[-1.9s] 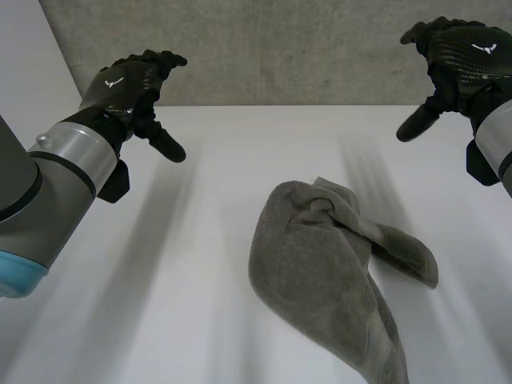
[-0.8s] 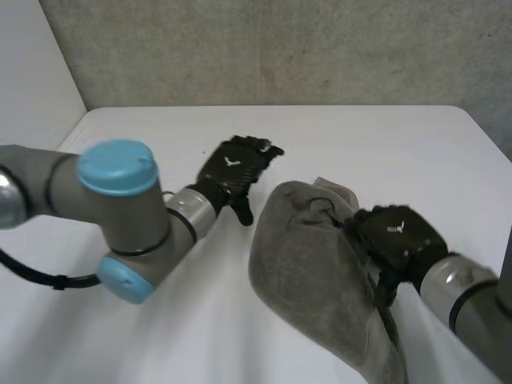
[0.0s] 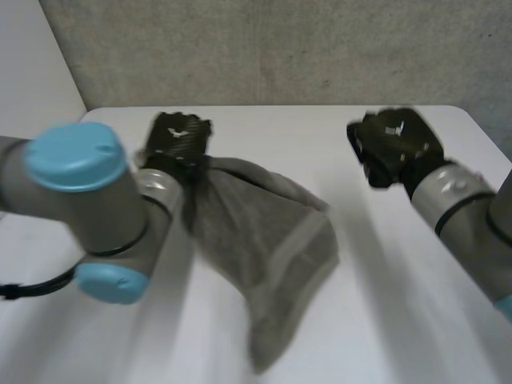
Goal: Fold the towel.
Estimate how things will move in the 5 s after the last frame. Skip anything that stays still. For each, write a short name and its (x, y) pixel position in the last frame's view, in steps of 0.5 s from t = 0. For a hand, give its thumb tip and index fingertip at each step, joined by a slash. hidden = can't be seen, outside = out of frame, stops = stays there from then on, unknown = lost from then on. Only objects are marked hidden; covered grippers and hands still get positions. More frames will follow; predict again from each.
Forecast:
gray towel: (252, 232) (232, 256) (229, 252) (227, 248) (224, 241) (266, 255) (274, 257) (277, 257) stops
left robot hand: (194, 174)/(209, 132) (164, 228)/(171, 178) (152, 239)/(166, 166) (135, 240)/(149, 163) (119, 241)/(133, 161) (134, 260)/(156, 183) (161, 329)/(203, 255) (177, 341)/(221, 275) (186, 332)/(228, 276) (190, 330)/(232, 273) (192, 330)/(234, 268)
right robot hand: (375, 183)/(352, 134) (323, 266)/(288, 208) (277, 342)/(220, 292) (260, 342)/(219, 306) (253, 325)/(229, 301) (398, 214)/(389, 190) (401, 216)/(393, 193) (398, 219)/(389, 196) (393, 222)/(384, 199) stops

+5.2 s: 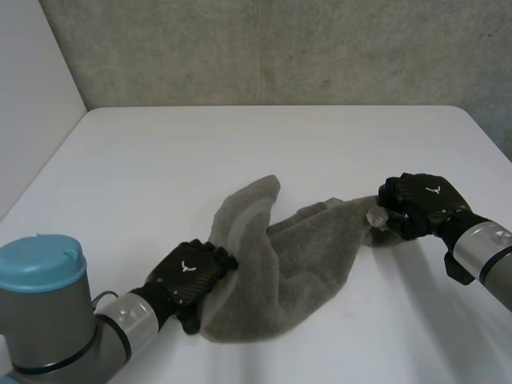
gray towel: (281, 257) (281, 257) (280, 257) (279, 257) (278, 258) (279, 258) (281, 258) (282, 255) (282, 255) (312, 236) (306, 251)
left robot hand: (193, 330)/(235, 266) (192, 322)/(229, 267) (195, 308)/(226, 259) (198, 303)/(231, 249) (201, 298)/(235, 240) (212, 344)/(255, 283) (217, 339)/(250, 288) (218, 317)/(244, 274) (219, 311)/(247, 270) (211, 287)/(226, 250) (211, 299)/(232, 261)
right robot hand: (391, 225)/(382, 202) (391, 225)/(382, 202) (391, 225)/(382, 202) (393, 223)/(384, 200) (395, 221)/(386, 198) (394, 221)/(385, 199) (392, 223)/(383, 200) (392, 223)/(383, 200) (393, 222)/(384, 199) (413, 181)/(403, 158) (405, 215)/(394, 193)

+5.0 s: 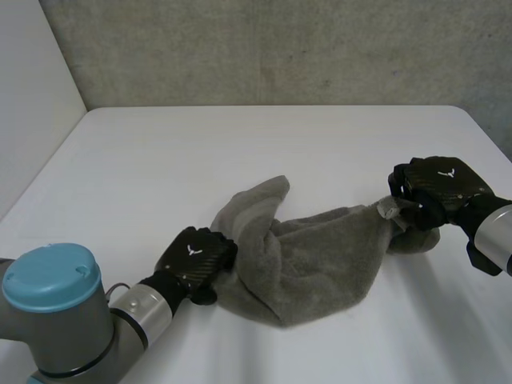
gray towel: (306, 251) (307, 250) (336, 208) (320, 228) (262, 101) (262, 196) (270, 204) (271, 206) (271, 208) stops
left robot hand: (211, 299)/(232, 261) (210, 295)/(234, 259) (186, 226)/(203, 204) (182, 208)/(196, 192) (120, 98)/(128, 79) (146, 219)/(155, 202) (146, 221)/(155, 202) (147, 223)/(156, 205) (147, 225)/(156, 207) stops
right robot hand: (405, 215)/(394, 193) (405, 214)/(396, 192) (436, 149)/(426, 122) (402, 182)/(390, 162) (392, 93)/(382, 72) (402, 250)/(377, 216) (416, 252)/(401, 226) (419, 258)/(404, 233) (422, 264)/(408, 240) (419, 271)/(405, 244) (409, 273)/(395, 242)

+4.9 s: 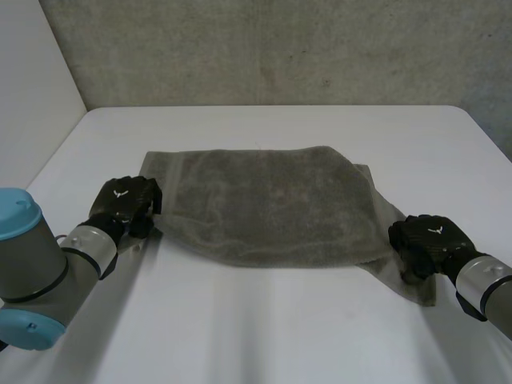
gray towel: (272, 210) (272, 208) (276, 155) (281, 89) (280, 110) (274, 200) stops
left robot hand: (148, 229)/(158, 211) (148, 227)/(158, 210) (129, 152)/(139, 140) (104, 60)/(116, 52) (110, 86)/(122, 76) (145, 213)/(155, 196) (148, 219)/(159, 184) (137, 226)/(152, 165) (131, 249)/(153, 186) (131, 258)/(160, 196) (129, 249)/(153, 195)
right robot hand: (409, 277)/(394, 243) (407, 259)/(398, 239) (430, 175)/(420, 159) (458, 73)/(448, 60) (446, 99)/(434, 86) (399, 230)/(384, 216) (400, 232)/(381, 202) (400, 249)/(376, 194) (383, 262)/(360, 204) (385, 238)/(365, 192) (406, 234)/(390, 196)

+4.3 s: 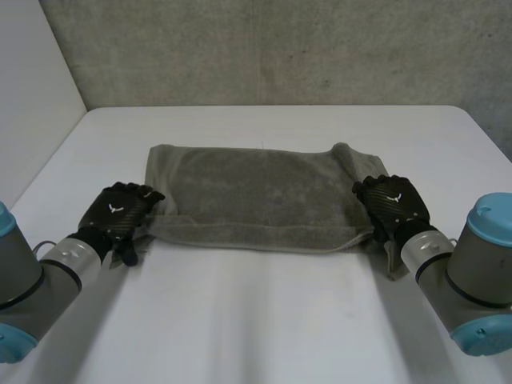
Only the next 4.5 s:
gray towel: (270, 202) (272, 201) (274, 201) (276, 200) (276, 183) (277, 174) (280, 192) (282, 201) (283, 210) (284, 218)
left robot hand: (132, 262)/(162, 197) (130, 253)/(155, 195) (128, 243)/(149, 194) (126, 234)/(142, 193) (94, 181)/(109, 149) (81, 135)/(95, 113) (128, 132)/(139, 114) (118, 160)/(130, 141) (108, 187)/(121, 167) (99, 210)/(114, 189)
right robot hand: (377, 240)/(355, 190) (398, 235)/(380, 195) (419, 231)/(404, 199) (440, 226)/(429, 203) (476, 158)/(466, 140) (489, 105)/(480, 90) (431, 113)/(418, 96) (443, 136)/(430, 121) (455, 160)/(442, 147) (465, 179)/(451, 167)

